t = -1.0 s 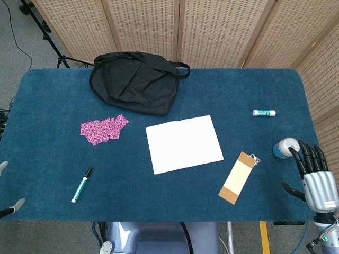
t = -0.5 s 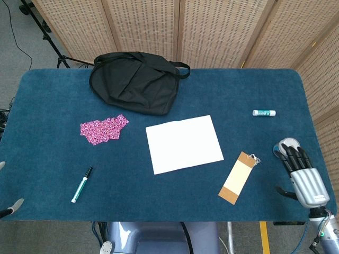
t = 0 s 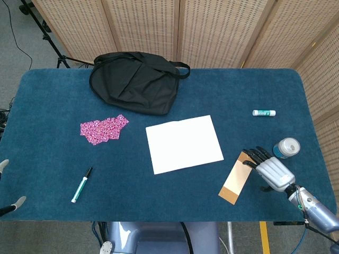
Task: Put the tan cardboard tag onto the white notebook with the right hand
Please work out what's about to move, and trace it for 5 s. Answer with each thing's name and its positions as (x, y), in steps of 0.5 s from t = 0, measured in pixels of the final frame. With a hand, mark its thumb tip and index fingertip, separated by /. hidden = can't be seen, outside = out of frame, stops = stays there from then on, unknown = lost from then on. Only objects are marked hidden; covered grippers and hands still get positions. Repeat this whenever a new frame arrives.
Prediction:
tan cardboard tag: (238, 178) (238, 178) (238, 178) (238, 178) (242, 180) (238, 169) (218, 146) (207, 133) (203, 137) (201, 139) (193, 138)
left robot hand: (25, 196)/(8, 160) (27, 196)/(11, 159) (28, 195)/(13, 159) (30, 195)/(15, 159) (31, 195)/(17, 159) (30, 194)/(16, 157) (28, 191)/(12, 155) (25, 189)/(8, 155) (28, 189)/(12, 153) stops
right robot hand: (261, 188)/(243, 162) (250, 190)/(230, 166) (247, 190)/(226, 168) (248, 190)/(230, 169) (249, 190)/(233, 170) (243, 178)/(228, 159) (219, 155)/(206, 140) (206, 144)/(193, 131) (201, 145)/(188, 140) (197, 146)/(180, 140) (193, 147)/(179, 143)

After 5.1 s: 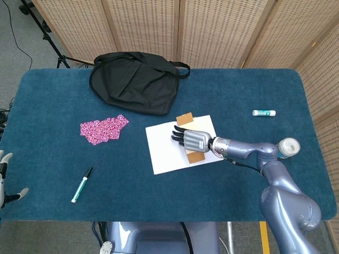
left robot hand: (28, 188)/(12, 153) (29, 189)/(13, 154) (29, 189)/(14, 154) (31, 191)/(17, 155) (32, 192)/(18, 156) stops
right robot hand: (193, 147)/(179, 143) (190, 147)/(175, 142) (194, 146)/(174, 135) (202, 156)/(183, 141) (203, 167)/(188, 152) (203, 173)/(188, 158) (205, 176)/(189, 161) (206, 177)/(190, 162) (204, 177)/(188, 162) (202, 177)/(185, 161) (196, 169)/(179, 152)

